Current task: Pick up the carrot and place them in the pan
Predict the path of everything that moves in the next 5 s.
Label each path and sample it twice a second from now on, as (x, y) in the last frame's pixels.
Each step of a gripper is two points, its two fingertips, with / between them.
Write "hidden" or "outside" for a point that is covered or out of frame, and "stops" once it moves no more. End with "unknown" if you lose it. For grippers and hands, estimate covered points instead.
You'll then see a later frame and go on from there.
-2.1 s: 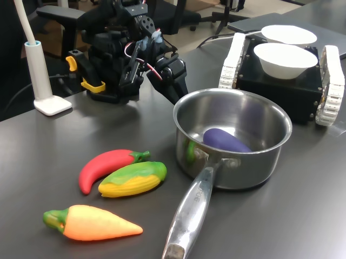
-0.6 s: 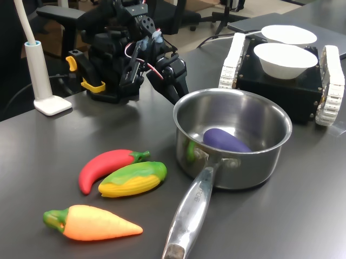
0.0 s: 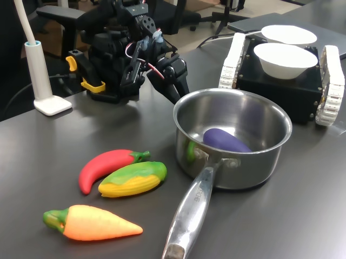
black robot gripper: (189, 109)/(186, 111) (188, 105)/(185, 107) (186, 93)/(183, 95) (184, 79)/(182, 80) (182, 57)/(180, 59) (174, 46)/(173, 49) (156, 44)/(154, 47) (139, 52)/(138, 54) (126, 62)/(126, 64) (117, 75)/(118, 76) (113, 92)/(114, 92)

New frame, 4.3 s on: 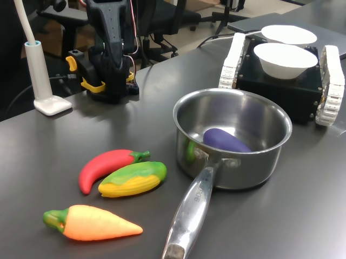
black robot gripper: (118, 69)/(119, 70) (115, 85)/(116, 86) (111, 102)/(112, 101) (106, 120)/(109, 120) (98, 142)/(106, 143) (90, 163)/(104, 166) (88, 183)/(102, 179) (85, 202)/(101, 192) (82, 218)/(99, 202) (76, 226)/(95, 205) (71, 233)/(91, 207)

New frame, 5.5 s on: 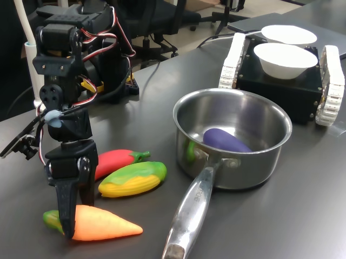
orange toy carrot: (91, 223) (91, 224) (91, 223) (91, 214) (91, 204) (83, 164) (93, 115) (126, 62) (168, 34) (205, 30) (222, 50)
black robot gripper: (70, 238)/(88, 209) (75, 241)/(90, 212) (84, 234)/(90, 214) (85, 222)/(89, 204) (86, 209)/(88, 194) (77, 168)/(82, 154) (87, 119)/(90, 107) (121, 66)/(120, 59) (163, 38)/(159, 35) (202, 33)/(195, 32) (221, 52)/(213, 52)

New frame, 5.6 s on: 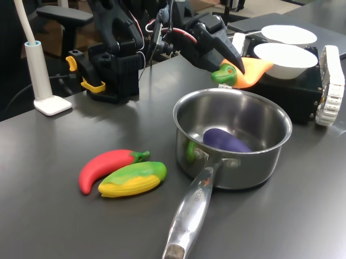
orange toy carrot: (242, 73) (242, 74) (244, 70) (237, 78) (251, 144) (251, 155) stops
black robot gripper: (244, 74)/(234, 75) (246, 75)/(234, 77) (251, 65)/(233, 76) (245, 72)/(226, 86) (236, 92)/(221, 113) (236, 83)/(224, 112) (237, 76)/(224, 106) (224, 86)/(222, 92) (222, 73)/(220, 76) (212, 79)/(211, 83) (207, 87)/(205, 90)

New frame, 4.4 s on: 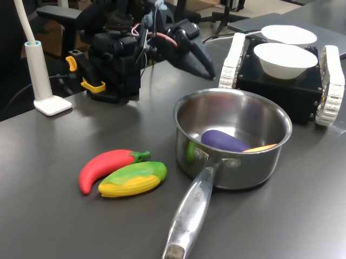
black robot gripper: (214, 77)/(212, 80) (207, 87)/(205, 90) (207, 87)/(205, 90) (207, 87)/(205, 90) (207, 87)/(205, 90) (208, 75)/(206, 77) (197, 71)/(195, 74) (189, 83)/(187, 85) (185, 94)/(183, 96) (184, 99)/(182, 101) (184, 105)/(182, 107)

